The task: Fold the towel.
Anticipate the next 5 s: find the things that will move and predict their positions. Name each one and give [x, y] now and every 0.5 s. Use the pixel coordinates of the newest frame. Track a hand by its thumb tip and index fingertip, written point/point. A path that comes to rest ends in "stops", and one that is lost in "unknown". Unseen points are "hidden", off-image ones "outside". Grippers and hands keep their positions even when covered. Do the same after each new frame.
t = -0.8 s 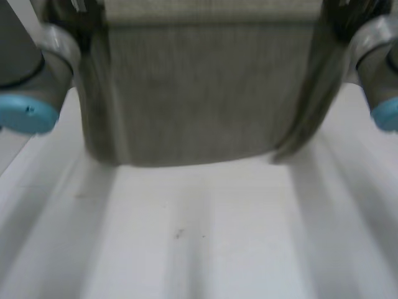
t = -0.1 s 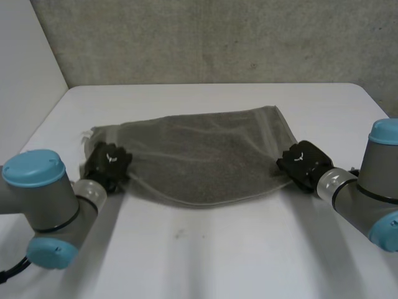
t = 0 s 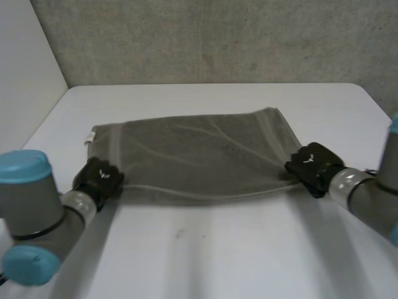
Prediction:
gray towel: [193, 156] [210, 190] [201, 173] [201, 177] [201, 177] [243, 182] [236, 185] [230, 189] [226, 191] stops
left black robot hand: [119, 190]/[123, 176] [99, 187]/[108, 172] [113, 151]/[119, 134] [101, 156]/[121, 108] [136, 158]/[148, 100] [134, 156]/[146, 95] [133, 154]/[145, 92] [132, 152]/[144, 88] [158, 152]/[174, 86] [206, 173]/[228, 111] [217, 202]/[237, 151]
right black robot hand: [297, 181]/[286, 166] [331, 188]/[321, 174] [282, 136]/[271, 120] [312, 167]/[289, 121] [330, 183]/[320, 158] [371, 189]/[358, 159] [291, 201]/[279, 179] [212, 213]/[200, 199] [209, 211]/[190, 185] [281, 206]/[253, 156] [290, 217]/[267, 173]

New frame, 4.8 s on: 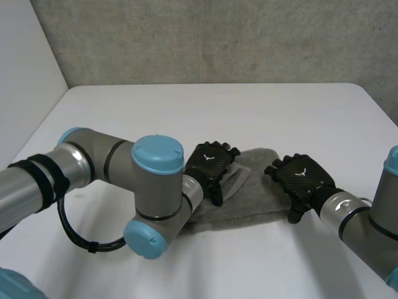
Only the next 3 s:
gray towel: [226, 191] [226, 192] [226, 192] [226, 192] [226, 192] [225, 192] [209, 188]
left black robot hand: [218, 203]/[239, 153] [215, 201]/[235, 150] [211, 200]/[232, 147] [209, 200]/[230, 146] [208, 203]/[229, 149] [195, 199]/[211, 146] [149, 186]/[158, 131]
right black robot hand: [292, 221]/[266, 171] [288, 212]/[267, 176] [283, 204]/[268, 180] [281, 199]/[269, 182] [281, 199]/[270, 182] [282, 199]/[271, 182] [217, 195]/[206, 180]

